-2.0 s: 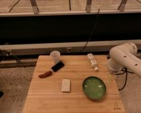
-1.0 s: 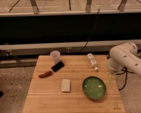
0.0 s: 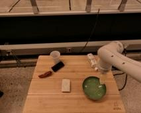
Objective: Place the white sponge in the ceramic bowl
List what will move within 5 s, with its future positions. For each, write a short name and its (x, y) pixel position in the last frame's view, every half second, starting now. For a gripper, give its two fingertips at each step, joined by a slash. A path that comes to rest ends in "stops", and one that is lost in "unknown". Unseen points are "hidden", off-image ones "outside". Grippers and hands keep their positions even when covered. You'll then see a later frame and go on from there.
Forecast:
robot's right gripper: (101, 81)/(96, 65) (96, 81)/(90, 66) (90, 81)/(83, 67) (85, 82)/(76, 69) (81, 83)/(71, 71) (79, 84)/(68, 73) (76, 86)/(65, 76) (75, 88)/(63, 80) (74, 89)/(62, 81) stops

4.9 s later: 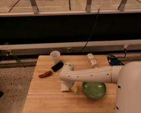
white sponge: (65, 85) (65, 85) (65, 85) (65, 85) (65, 85) (66, 85) (70, 89) (70, 89) (70, 86) (74, 84) (78, 82)
robot's right gripper: (74, 90)/(63, 82) (75, 90)/(63, 82) (75, 90)/(63, 82) (74, 90)/(63, 82) (74, 89)/(63, 82) (73, 89)/(64, 83) (70, 87)/(67, 85) (69, 86)/(69, 86) (70, 84)/(69, 84) (72, 82)/(71, 81) (78, 80)/(77, 80)

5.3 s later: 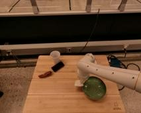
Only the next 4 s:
white sponge: (80, 81) (85, 81) (88, 82) (91, 83) (92, 83) (93, 84) (94, 85) (96, 88) (97, 91)
green ceramic bowl: (94, 88) (95, 89) (97, 90) (98, 92) (99, 93) stops
robot's right gripper: (80, 80)/(80, 79) (85, 80)/(84, 80) (88, 81)/(87, 80) (92, 82)/(91, 81) (93, 83)/(92, 82) (95, 85)/(91, 81) (98, 87)/(90, 79) (101, 89)/(88, 78) (101, 89)/(88, 78)

